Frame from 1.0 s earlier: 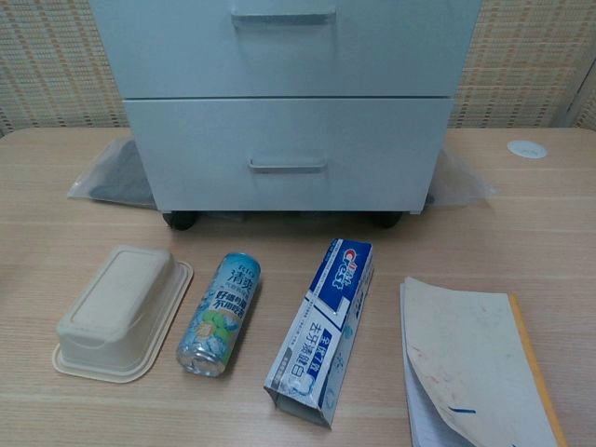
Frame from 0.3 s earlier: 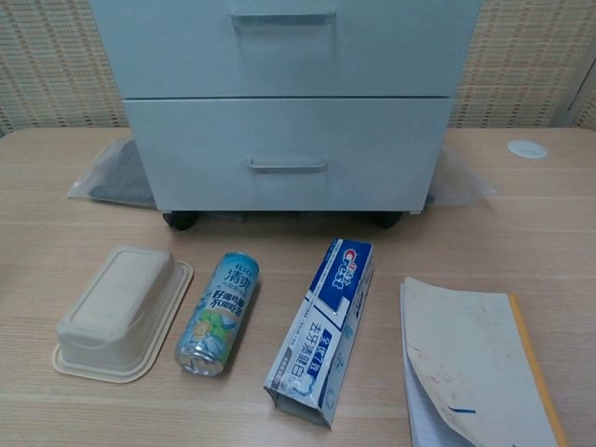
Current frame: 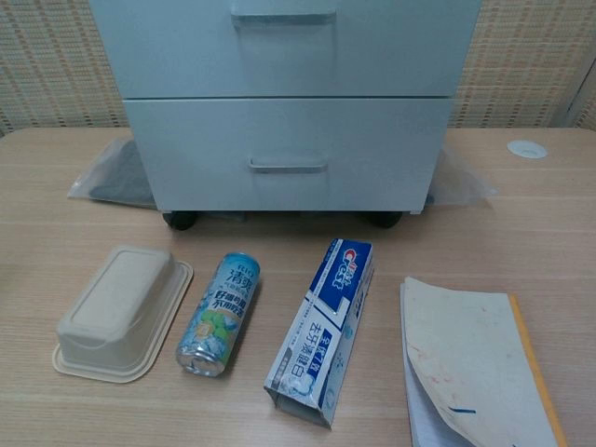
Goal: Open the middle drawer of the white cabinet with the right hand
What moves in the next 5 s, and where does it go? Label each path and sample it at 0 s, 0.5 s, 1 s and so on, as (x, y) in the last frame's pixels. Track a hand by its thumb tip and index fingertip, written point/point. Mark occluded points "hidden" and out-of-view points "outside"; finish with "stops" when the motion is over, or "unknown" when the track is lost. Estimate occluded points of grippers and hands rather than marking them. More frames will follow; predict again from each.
white drawer with handle: (287, 39) (287, 39) (287, 39) (287, 39) (287, 39) (286, 41) (285, 46) (283, 52) (282, 58) (281, 65) (280, 69)
black robot hand with grey fingertips: outside (515, 51)/(484, 0) (425, 29)/(372, 0) (383, 43)/(331, 3) (362, 52)/(315, 10) (357, 60)/(310, 15) (367, 70)/(312, 20) (383, 80)/(318, 27) (392, 88)/(320, 34) (395, 100)/(318, 42) (403, 103)/(308, 47)

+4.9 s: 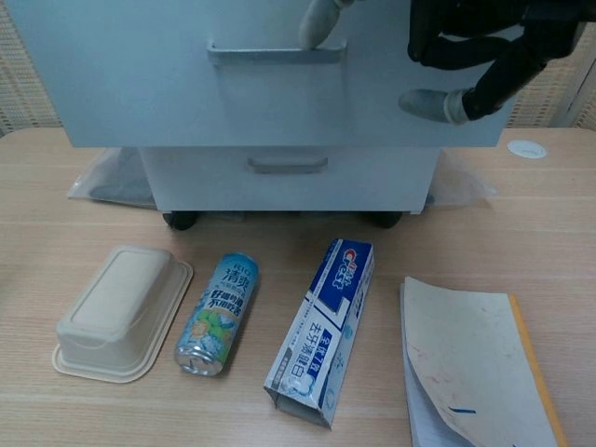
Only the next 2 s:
black robot hand with grey fingertips: (400, 101)/(306, 45) (415, 115)/(314, 59) (543, 60)/(456, 0) outside outside

